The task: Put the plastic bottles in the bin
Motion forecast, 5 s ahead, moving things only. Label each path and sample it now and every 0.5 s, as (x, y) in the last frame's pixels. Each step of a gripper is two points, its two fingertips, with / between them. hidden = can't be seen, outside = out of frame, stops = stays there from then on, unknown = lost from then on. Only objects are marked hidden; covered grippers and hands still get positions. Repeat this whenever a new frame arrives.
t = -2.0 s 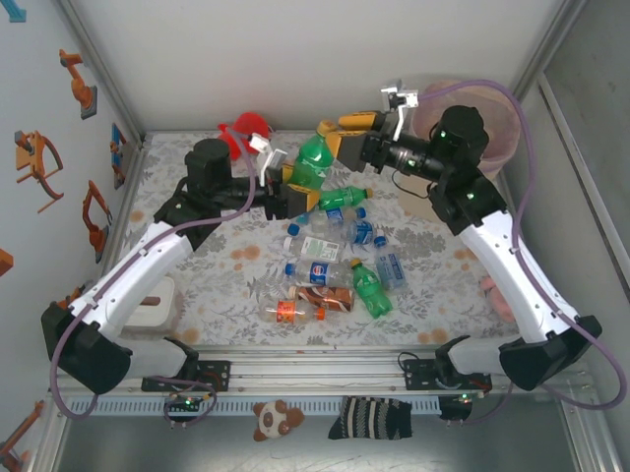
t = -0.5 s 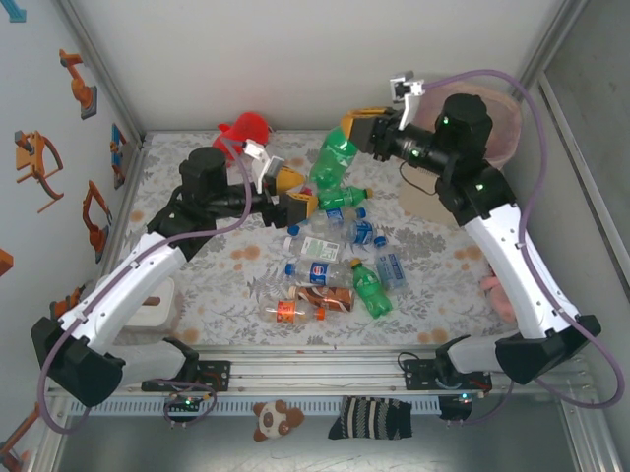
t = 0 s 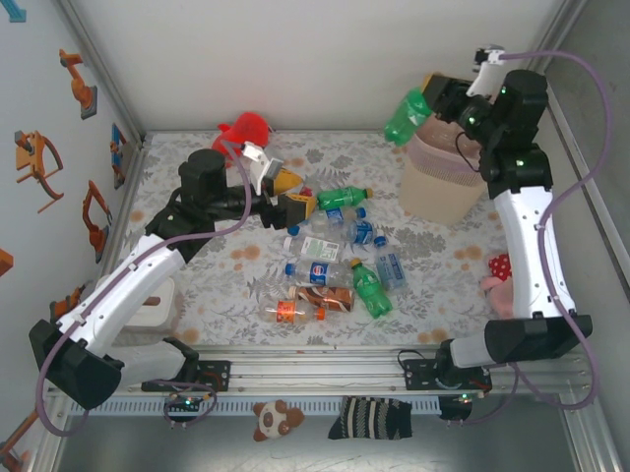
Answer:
green soda bottle with yellow cap: (411, 113) (466, 109) (459, 139) hidden hidden hidden hidden hidden hidden hidden hidden
robot's left gripper: (301, 181)/(313, 204) (300, 183)/(312, 206) (299, 183)/(312, 205) (299, 183)/(312, 205) (300, 183)/(313, 205) (293, 182)/(311, 198) (289, 203)/(307, 212) (286, 221)/(302, 227) (286, 223)/(301, 227) (287, 226)/(300, 230) (282, 225)/(291, 227)
robot's right gripper: (426, 78)/(436, 80) (496, 80)/(504, 88) (472, 118)/(479, 127) (461, 136)/(471, 146) (471, 132)/(487, 146) (473, 125)/(490, 138) (483, 120)/(501, 134) (482, 123)/(500, 137) (482, 126)/(499, 139) stops

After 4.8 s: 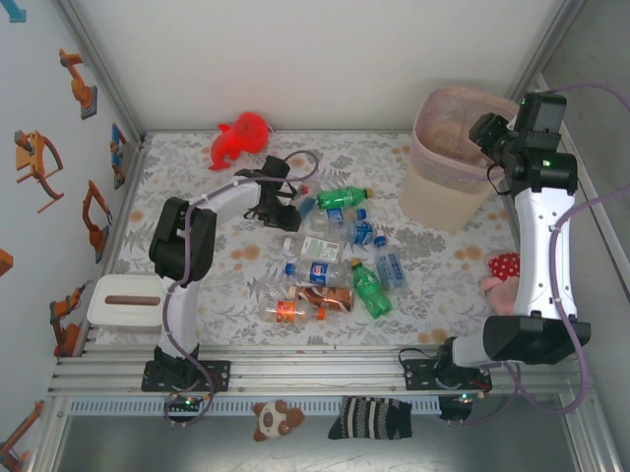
large clear bottle with blue cap: (301, 203) (289, 197) (288, 183) (294, 162) (300, 142) (308, 141) (309, 142) (309, 142) (351, 118) (393, 95) (423, 91)
robot's left gripper: (286, 226)/(296, 229) (279, 224)/(288, 226) (279, 197)/(287, 199) (289, 168)/(295, 173) (300, 166)/(302, 176) (311, 180)/(311, 191) (312, 182)/(311, 193) (312, 181)/(311, 193) (312, 176)/(311, 196) (292, 166)/(300, 192) (289, 166)/(299, 190)
robot's right gripper: (480, 128)/(497, 141) (479, 128)/(495, 141) (454, 120)/(468, 130) (397, 112)/(409, 110) (336, 142)/(346, 122) (310, 160)/(317, 128) (298, 168)/(302, 138) (297, 165)/(300, 143) (298, 162)/(301, 144) (335, 119)/(346, 109) (430, 84)/(445, 88)

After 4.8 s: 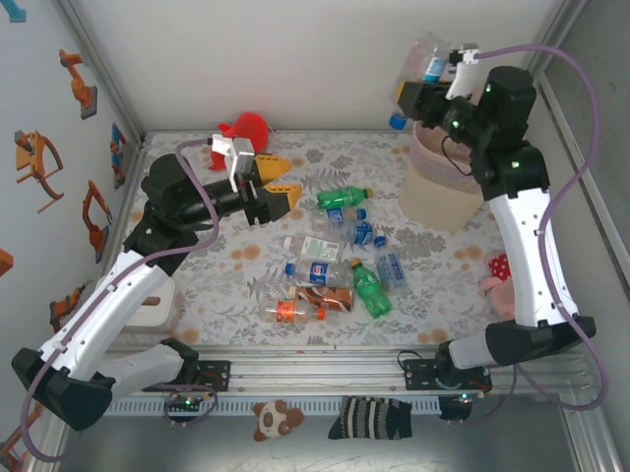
large clear bottle with blue cap: (418, 81) (430, 107) (441, 134) (441, 148) (443, 147) (446, 145) stops
robot's left gripper: (290, 166)/(299, 191) (288, 167)/(299, 190) (289, 169)/(300, 191) (290, 170)/(301, 190) (290, 170)/(302, 189) (284, 183)/(299, 195) (274, 211)/(291, 217) (270, 251)/(287, 249) (272, 253)/(284, 267) (270, 286)/(272, 314) (273, 295)/(272, 323)
robot's right gripper: (400, 86)/(415, 85) (448, 98)/(462, 105) (431, 130)/(445, 137) (421, 149)/(435, 158) (422, 143)/(441, 155) (434, 127)/(456, 139) (446, 116)/(469, 127) (447, 129)/(470, 141) (448, 131)/(472, 143) stops

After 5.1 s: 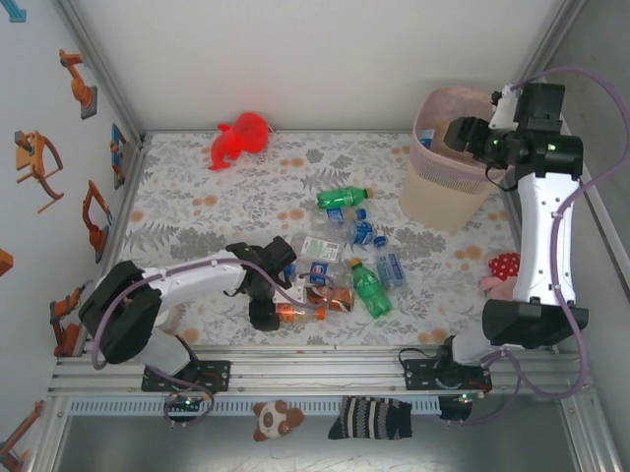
clear bottle with orange label and cap: (291, 312) (292, 306) (293, 301) (301, 272) (308, 239) (312, 227) (313, 225) (314, 224) (342, 188) (415, 136) (472, 121)
robot's left gripper: (273, 296)/(272, 323) (272, 301)/(271, 322) (276, 293)/(275, 315) (291, 261)/(295, 285) (310, 231)/(317, 254) (318, 227)/(323, 252) (320, 228)/(324, 252) (320, 227)/(324, 251) (308, 214)/(318, 247) (302, 214)/(313, 247) (300, 218)/(312, 250)
robot's right gripper: (449, 135)/(473, 146) (449, 135)/(473, 145) (453, 134)/(479, 145) (434, 133)/(457, 137) (374, 151)/(388, 134) (327, 194)/(330, 164) (315, 203)/(315, 182) (314, 202)/(313, 190) (325, 178)/(328, 167) (431, 94)/(442, 92) (484, 77)/(497, 77)

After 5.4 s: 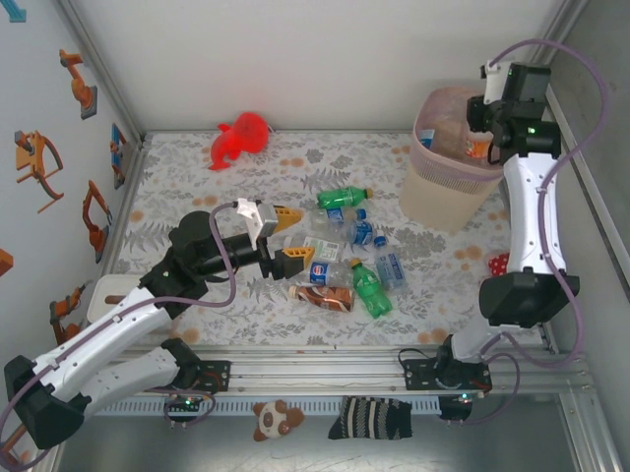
clear bottle with orange label and cap: (477, 143) hidden hidden hidden (478, 162) hidden hidden hidden hidden hidden hidden
clear bottle with white label and cap: (314, 249) (314, 249) (314, 249) (314, 249) (314, 249) (314, 249) (314, 249) (314, 249) (314, 249) (314, 249) (300, 245)
brown coffee bottle: (323, 297) (323, 297) (323, 297) (323, 297) (323, 297) (323, 297) (323, 297) (323, 297) (323, 298) (322, 302) (319, 312)
robot's left gripper: (300, 219)/(312, 251) (300, 219)/(311, 251) (298, 219)/(310, 251) (294, 215)/(309, 244) (281, 204)/(304, 222) (280, 203)/(305, 215) (264, 221)/(282, 209) (273, 252)/(284, 233) (284, 255)/(291, 236) (288, 252)/(293, 237) (277, 250)/(281, 238)
robot's right gripper: (475, 105)/(487, 104) (461, 148)/(471, 146) (458, 150)/(471, 148) (452, 151)/(475, 149) (457, 130)/(482, 130) (458, 135)/(482, 139) stops

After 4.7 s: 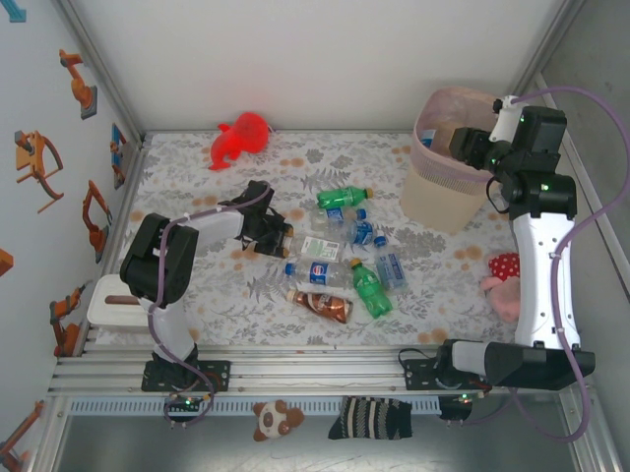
clear bottle with white label and cap: (314, 249) (290, 242) (263, 228) (252, 211) (263, 201) (293, 206) (295, 213) (297, 220) (304, 216) (345, 166) (425, 100)
brown coffee bottle: (322, 305) (317, 318) (312, 325) (307, 330) (313, 324) (313, 324) (313, 323) (314, 322) (314, 322) (311, 326) (309, 328)
robot's left gripper: (288, 251)/(292, 239) (263, 246)/(266, 234) (234, 227)/(238, 215) (222, 197)/(230, 188) (234, 175)/(242, 170) (270, 173)/(275, 182) (276, 191)/(277, 208) (277, 192)/(277, 209) (275, 190)/(276, 213) (255, 177)/(267, 211) (256, 173)/(270, 205)
robot's right gripper: (457, 135)/(480, 140) (457, 135)/(481, 139) (456, 135)/(480, 139) (450, 130)/(472, 133) (420, 135)/(438, 134) (353, 183)/(362, 161) (317, 233)/(310, 192) (304, 243)/(295, 212) (304, 240)/(297, 216) (342, 172)/(350, 154) (434, 91)/(451, 102)

